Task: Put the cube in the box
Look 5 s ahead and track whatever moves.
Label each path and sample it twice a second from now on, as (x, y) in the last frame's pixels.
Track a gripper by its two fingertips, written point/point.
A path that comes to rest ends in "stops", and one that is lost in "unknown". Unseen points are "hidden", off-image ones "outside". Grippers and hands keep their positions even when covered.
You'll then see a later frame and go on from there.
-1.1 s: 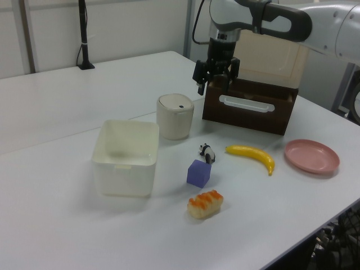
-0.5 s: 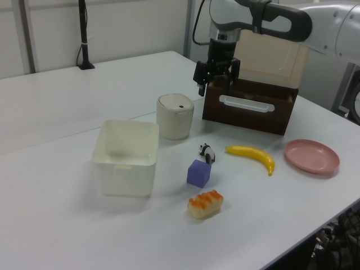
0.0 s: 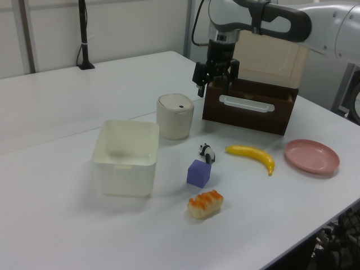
purple cube: (199, 173) (199, 173) (199, 173) (199, 173) (199, 173) (199, 173) (199, 173) (199, 173) (199, 173) (200, 165) (189, 132)
gripper: (224, 93)/(201, 96) (225, 97)/(203, 101) (224, 97)/(203, 101) (222, 107)/(205, 113) (218, 116)/(207, 124) (218, 129)/(207, 138) (209, 157)/(199, 169) (215, 162)/(206, 175) (212, 163)/(201, 176) (208, 168)/(202, 177) (201, 121)/(193, 127)

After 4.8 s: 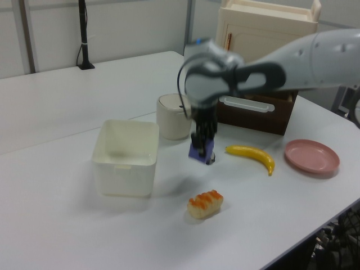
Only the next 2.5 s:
purple cube: (201, 150) (175, 113) (139, 137) (134, 154) (121, 159) (119, 160)
gripper: (210, 147)/(202, 155) (185, 113)/(175, 119) (147, 140)/(134, 146) (150, 134)/(128, 143) (190, 121)/(168, 128) (223, 103)/(199, 108)

